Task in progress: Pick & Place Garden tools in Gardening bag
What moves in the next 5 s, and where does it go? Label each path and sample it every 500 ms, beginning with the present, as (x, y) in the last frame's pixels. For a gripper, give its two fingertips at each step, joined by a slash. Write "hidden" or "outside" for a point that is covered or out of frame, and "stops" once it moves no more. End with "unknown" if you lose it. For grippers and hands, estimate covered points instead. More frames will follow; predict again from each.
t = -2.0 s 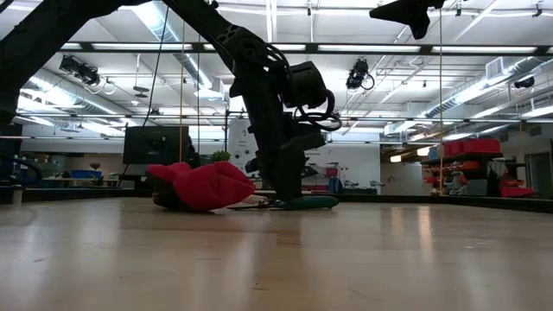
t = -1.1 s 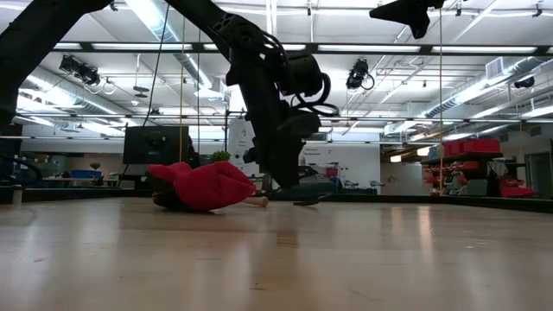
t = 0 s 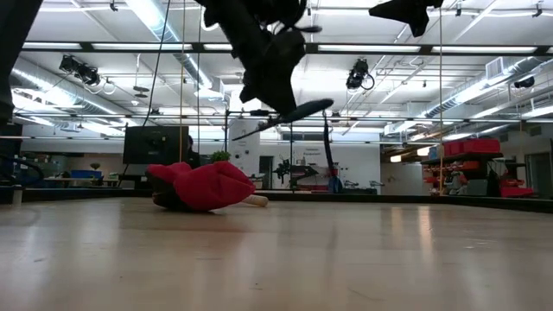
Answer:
green-handled pruning shears: (289, 117) (289, 61) (286, 39) (283, 21) (280, 4) hidden (255, 3) (273, 8) (277, 14) (283, 20) (294, 26)
robot's left gripper: (290, 118)/(293, 115) (289, 63)/(291, 60) (281, 25)/(282, 21) (291, 9)/(292, 5) outside outside outside outside outside (273, 6)/(275, 2) (286, 19)/(288, 15)
robot's right gripper: outside/(370, 13) outside/(370, 12) outside/(370, 10) outside/(369, 9) outside/(368, 1) outside outside outside outside outside outside

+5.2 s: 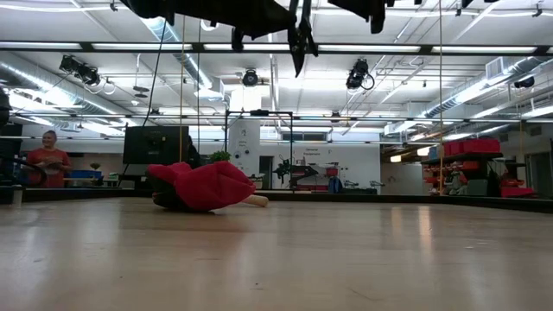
green-handled pruning shears: (299, 29) (302, 37) (302, 37) (302, 37) (301, 37) (301, 36) (300, 36) (300, 35) (300, 34) (304, 30) (314, 25)
robot's left gripper: (292, 23)/(295, 19) (296, 32)/(298, 28) (295, 32)/(298, 28) (295, 32)/(298, 28) (295, 32)/(298, 28) (295, 32)/(298, 28) (295, 32)/(299, 26) (296, 30)/(301, 23) (293, 26)/(298, 19) (285, 29)/(292, 17) outside
robot's right gripper: outside (311, 0)/(317, 18) (302, 1)/(309, 19) (301, 5)/(308, 21) (302, 8)/(307, 17) (303, 9)/(306, 15) (303, 8)/(305, 14) (302, 8)/(305, 14) (302, 5)/(304, 12) (302, 5)/(304, 11) outside

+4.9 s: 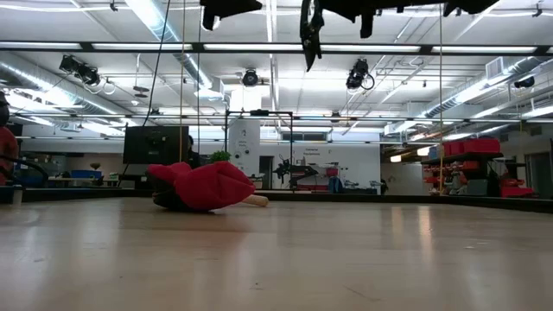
green-handled pruning shears: (310, 26) (328, 19) (347, 12) (361, 7) hidden hidden hidden hidden hidden hidden hidden
robot's left gripper: (261, 7)/outside outside outside outside outside outside outside outside outside outside outside
robot's right gripper: outside/(313, 2) outside outside outside outside outside outside outside outside outside outside

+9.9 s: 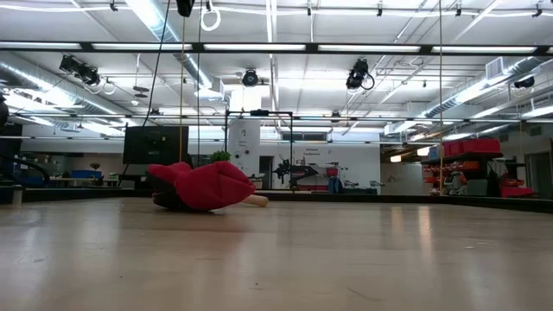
robot's left gripper: outside outside outside outside outside outside outside outside (223, 5)/(223, 5) (224, 20)/(224, 20) (218, 36)/(218, 35)
robot's right gripper: outside outside outside (438, 17)/(438, 17) (393, 51)/(393, 51) (381, 21)/(381, 21) outside (372, 2)/(372, 2) stops

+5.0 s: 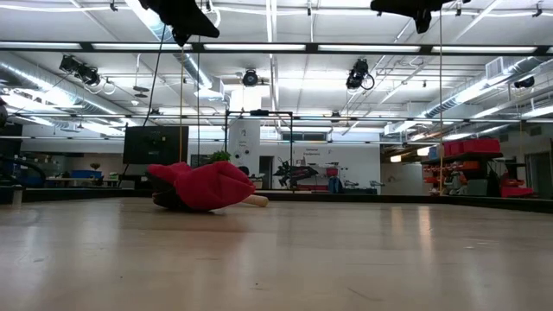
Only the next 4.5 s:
robot's left gripper: (218, 36)/(218, 35) (229, 57)/(229, 57) (237, 88)/(237, 88) (242, 102)/(241, 102) (245, 112)/(238, 112) (245, 114)/(239, 113) (237, 116)/(231, 114) (241, 114)/(233, 111) (242, 144)/(230, 143) (239, 166)/(226, 165)
robot's right gripper: (372, 7)/(372, 7) (373, 16)/(373, 16) (373, 15)/(373, 15) (373, 18)/(373, 18) (374, 19)/(374, 19) (375, 21)/(375, 21) (375, 21)/(375, 21) (375, 21)/(375, 21) (375, 23)/(375, 23) (377, 27)/(377, 27)

